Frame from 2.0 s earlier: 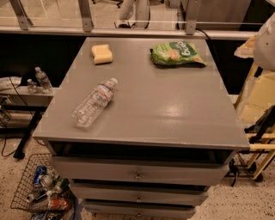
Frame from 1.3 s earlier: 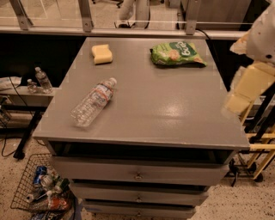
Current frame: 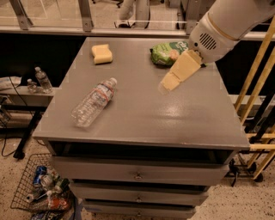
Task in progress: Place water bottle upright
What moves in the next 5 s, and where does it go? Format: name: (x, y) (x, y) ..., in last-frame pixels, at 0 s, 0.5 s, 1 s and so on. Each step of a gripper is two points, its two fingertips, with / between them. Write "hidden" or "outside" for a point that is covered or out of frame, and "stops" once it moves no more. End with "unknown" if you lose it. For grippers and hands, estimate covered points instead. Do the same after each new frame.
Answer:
robot gripper with yellow fingers: (161, 91)/(195, 47) (144, 80)/(186, 54) (134, 70)/(181, 58) (130, 68)/(179, 60) (118, 61)/(174, 66) (103, 64)/(162, 72) (92, 64)/(153, 77) (91, 65)/(152, 80) (92, 68)/(149, 87) (86, 71)/(141, 92) (87, 76)/(133, 95)

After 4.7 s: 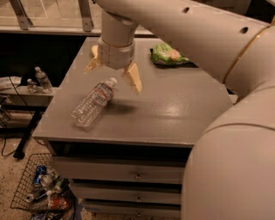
clear plastic water bottle: (94, 103) (94, 103) (94, 103) (97, 101) (105, 97) (113, 93) (116, 87) (116, 80) (111, 71) (105, 63) (103, 60)
robot gripper with yellow fingers: (85, 73)/(139, 94) (88, 78)/(130, 96) (91, 84)/(121, 99) (95, 86)/(117, 99) (101, 82)/(123, 93) (107, 77)/(129, 87) (108, 71)/(131, 79) (105, 65)/(129, 70) (98, 59)/(120, 60) (90, 52)/(108, 50) (87, 50)/(104, 47)

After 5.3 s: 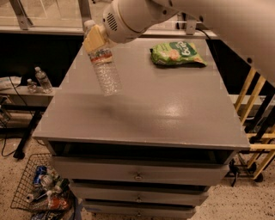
clear plastic water bottle: (103, 60) (98, 61) (91, 65) (86, 67) (82, 65) (80, 66) (80, 66) (81, 68) (82, 72) (84, 72) (86, 71)
robot gripper with yellow fingers: (87, 50)/(103, 46) (82, 52)/(98, 46) (76, 58)/(90, 48) (73, 64)/(84, 50) (69, 67)/(79, 49) (68, 66)/(78, 49) (68, 66)/(78, 49) (70, 68)/(79, 50) (72, 72)/(81, 54) (73, 72)/(82, 54) (76, 71)/(85, 55)

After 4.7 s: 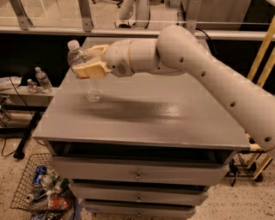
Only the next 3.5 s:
robot gripper with yellow fingers: (74, 72)/(83, 55) (77, 70)/(86, 55) (78, 70)/(87, 55) (77, 71)/(87, 54) (74, 77)/(87, 56) (74, 86)/(92, 50) (76, 90)/(98, 46) (84, 92)/(108, 43)

